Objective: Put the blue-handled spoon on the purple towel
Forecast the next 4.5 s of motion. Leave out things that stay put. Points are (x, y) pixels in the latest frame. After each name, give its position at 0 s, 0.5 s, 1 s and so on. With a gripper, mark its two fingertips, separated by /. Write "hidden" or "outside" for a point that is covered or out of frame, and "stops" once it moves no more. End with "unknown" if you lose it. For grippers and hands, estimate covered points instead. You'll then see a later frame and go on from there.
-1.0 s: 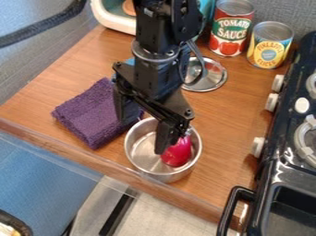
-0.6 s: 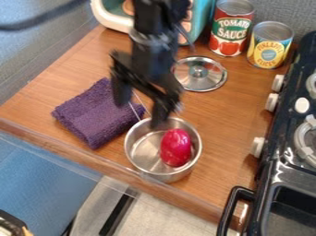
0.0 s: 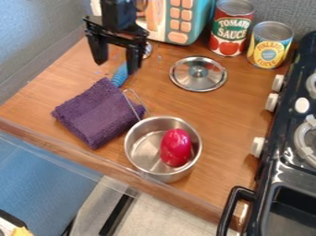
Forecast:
blue-handled spoon: (130, 65) (130, 65) (130, 65) (125, 64) (117, 79) (108, 95) (100, 110) (82, 102) (86, 100) (92, 103)
steel pot with wire handle: (162, 147) (162, 147) (162, 147) (162, 147) (163, 146) (164, 145) (164, 144) (167, 144) stops
black robot gripper: (100, 64)/(132, 74) (95, 70)/(125, 78) (105, 75)/(135, 83) (105, 76)/(120, 82) (95, 92)/(110, 98) (84, 108)/(100, 115) (74, 125)/(91, 132) (55, 116)/(72, 124) (60, 115)/(77, 123) (59, 116)/(88, 128)

